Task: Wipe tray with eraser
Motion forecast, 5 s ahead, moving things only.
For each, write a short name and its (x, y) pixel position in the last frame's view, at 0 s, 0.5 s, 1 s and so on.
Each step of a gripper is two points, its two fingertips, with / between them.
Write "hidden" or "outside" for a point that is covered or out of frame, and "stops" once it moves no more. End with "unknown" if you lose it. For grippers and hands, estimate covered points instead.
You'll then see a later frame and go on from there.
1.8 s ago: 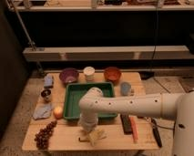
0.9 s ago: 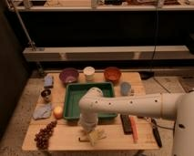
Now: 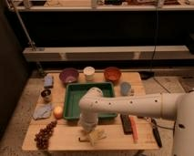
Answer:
robot's right gripper: (91, 143)/(78, 125) (91, 143)/(78, 125) (95, 139)/(83, 120) (112, 132)/(100, 110) (126, 131)/(113, 108) (126, 131)/(114, 108) (126, 131)/(118, 110) (126, 131)/(118, 110) (126, 131)/(118, 110) (126, 131)/(118, 110) (125, 131)/(119, 109)

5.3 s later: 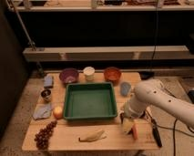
black eraser: (126, 123) (126, 123) (126, 123) (126, 123) (126, 123) (126, 123) (126, 124) (126, 126) (128, 128) (130, 128) (131, 129)
orange carrot: (134, 128) (134, 128) (134, 128) (134, 128) (134, 128) (134, 128) (134, 128) (134, 129) (136, 128) (138, 123) (139, 122)
robot's right gripper: (122, 130)/(120, 109) (119, 132)/(119, 112) (124, 129)/(126, 111) (126, 126)/(129, 109) (122, 126)/(126, 110) (122, 126)/(126, 110) (123, 127)/(127, 111) (123, 126)/(126, 114) (124, 120)/(125, 119) (125, 120)/(125, 119) (125, 117)/(125, 116)

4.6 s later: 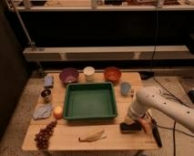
black eraser: (131, 127) (131, 129) (131, 130) (131, 130) (131, 130) (131, 130) (131, 130) (131, 129) (131, 129) (132, 118) (117, 107)
robot's right gripper: (125, 120)/(125, 119) (125, 115)/(125, 114) (128, 116)/(128, 106) (131, 123)/(130, 105) (129, 126)/(128, 108) (127, 132)/(125, 115) (127, 137)/(123, 119) (126, 137)/(122, 119) (126, 132)/(123, 123) (125, 117)/(124, 116) (114, 100)/(114, 99)

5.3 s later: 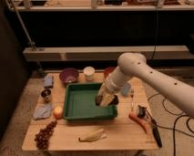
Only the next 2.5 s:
black eraser: (107, 100) (98, 100) (95, 102) (85, 106) (80, 109) (85, 110)
robot's right gripper: (100, 97)/(99, 96) (92, 97)/(92, 96) (90, 99)/(89, 98) (76, 104)/(76, 103) (73, 107)/(73, 106) (80, 107)/(79, 106)

